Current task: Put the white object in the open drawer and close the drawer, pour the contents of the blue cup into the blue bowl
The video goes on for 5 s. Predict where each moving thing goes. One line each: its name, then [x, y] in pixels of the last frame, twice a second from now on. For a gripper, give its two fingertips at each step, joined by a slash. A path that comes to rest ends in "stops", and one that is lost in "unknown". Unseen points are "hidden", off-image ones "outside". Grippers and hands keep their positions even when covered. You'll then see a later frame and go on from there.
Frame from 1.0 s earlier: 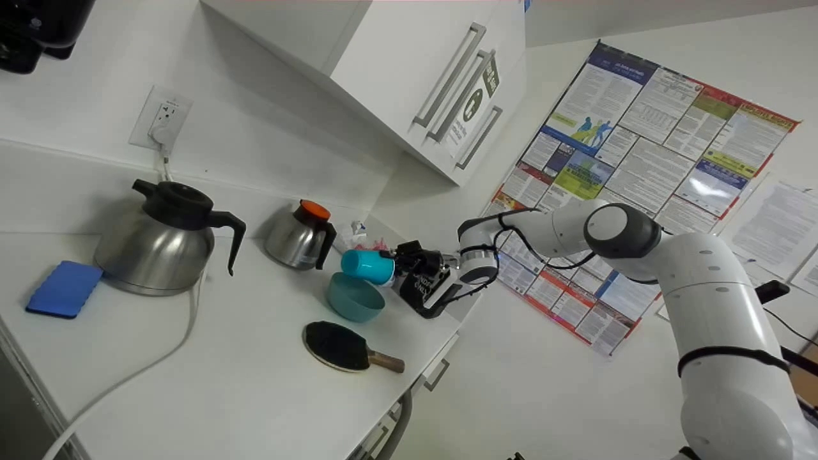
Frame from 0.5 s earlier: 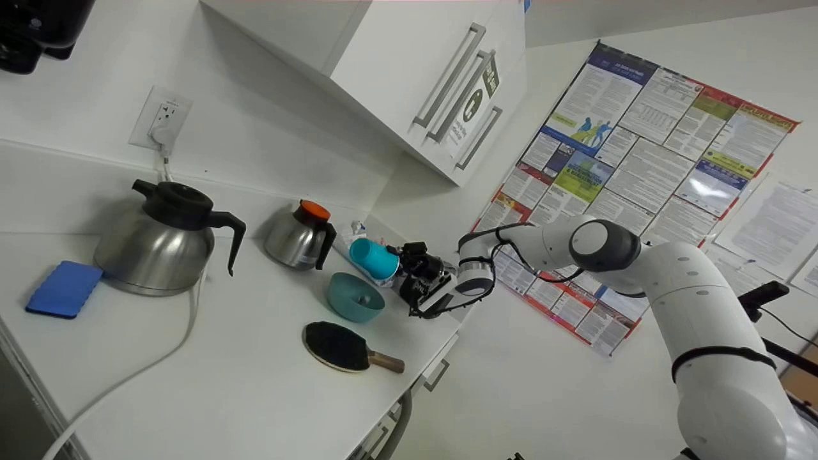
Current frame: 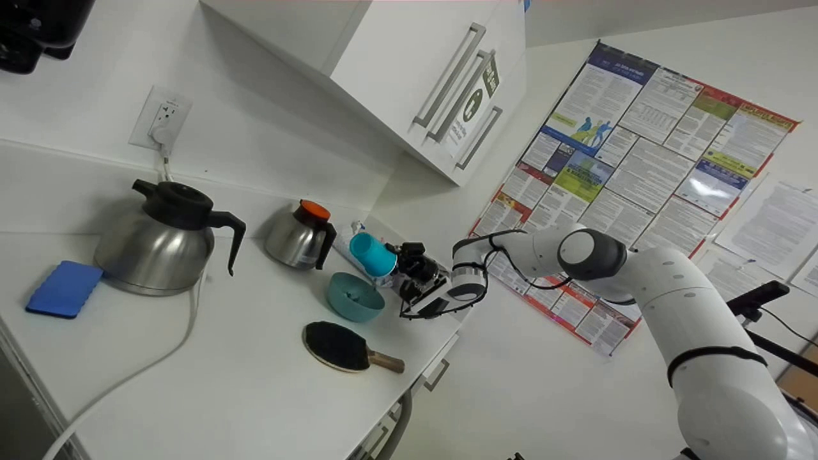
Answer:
blue plastic cup: [373, 254] [374, 250] [373, 248] [365, 239] [372, 239] [391, 247] [409, 260] [418, 294] [418, 309] [413, 309] [411, 308]
gripper: [384, 248]/[385, 247] [386, 244]/[387, 244] [385, 242]/[386, 241] [374, 232]/[375, 231] [379, 220]/[380, 220] [399, 224]/[399, 223] [416, 248]/[416, 248] [419, 285]/[418, 285] [416, 296]/[416, 295] [417, 294]/[408, 291] [424, 280]/[405, 275]

